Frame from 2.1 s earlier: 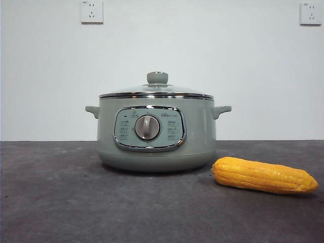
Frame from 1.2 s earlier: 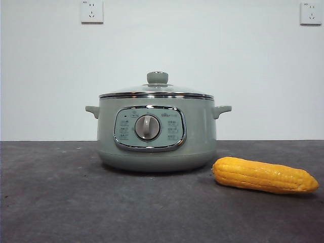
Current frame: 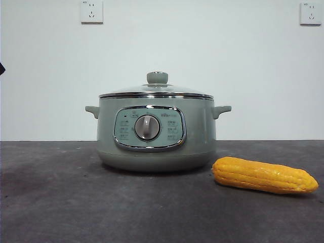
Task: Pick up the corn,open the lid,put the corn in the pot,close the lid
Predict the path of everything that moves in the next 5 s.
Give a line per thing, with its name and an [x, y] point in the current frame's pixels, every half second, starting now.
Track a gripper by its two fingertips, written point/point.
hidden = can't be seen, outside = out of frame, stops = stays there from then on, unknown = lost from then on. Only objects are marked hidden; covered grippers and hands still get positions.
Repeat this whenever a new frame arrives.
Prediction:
yellow corn cob: [265, 175] [265, 175] [265, 175] [265, 175] [265, 175] [289, 124] [316, 58] [322, 51] [322, 51] [322, 51] [297, 46]
glass pot lid with knob: [156, 89] [156, 89] [156, 89] [156, 89] [156, 89] [156, 89] [156, 89] [156, 89] [156, 89] [157, 88] [127, 59]
left gripper: [5, 70]/[0, 63] [6, 50]/[0, 43] outside outside outside [48, 26]/[52, 4] [114, 41]/[134, 28] [136, 68]/[168, 59] [144, 83]/[171, 78] [149, 80]/[167, 78] [121, 46]/[139, 45]
right gripper: outside [282, 65]/[314, 86] [245, 135]/[283, 139] [234, 167]/[270, 164] [255, 184]/[275, 178] [283, 130]/[302, 128] [315, 61]/[323, 64] [321, 54]/[323, 58] [321, 54]/[323, 57] [321, 54]/[323, 57] [292, 49]/[304, 50]

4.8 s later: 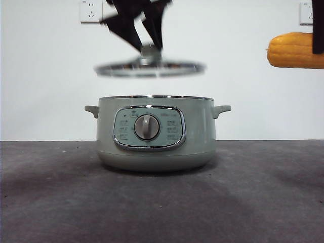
yellow corn cob: [319, 50] [259, 40] [180, 70] hidden hidden hidden hidden hidden hidden hidden hidden
glass pot lid with knob: [150, 65] [88, 49] [50, 47] [41, 48] [40, 48] [50, 47] [86, 45] [145, 63] [153, 69] [156, 87] [157, 87]
left gripper: [142, 53]/[160, 50] [84, 34]/[102, 35] [46, 33]/[65, 34] [37, 34]/[56, 34] [36, 34]/[56, 35] [44, 33]/[64, 33] [77, 27]/[98, 27] [134, 48]/[155, 46] [144, 56]/[164, 53] [148, 79]/[167, 77] [149, 80]/[168, 78]
right gripper: [317, 54]/[323, 57] [248, 42]/[271, 38] [171, 73]/[192, 70] [151, 116]/[169, 117] [142, 121]/[165, 122] [124, 70]/[163, 78] outside outside outside outside outside

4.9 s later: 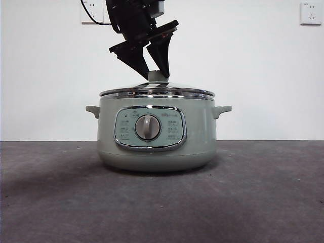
left gripper: [149, 80]/[168, 77] [150, 81]/[168, 79] [145, 63]/[166, 61] [125, 5]/[152, 0] outside outside outside outside outside outside outside

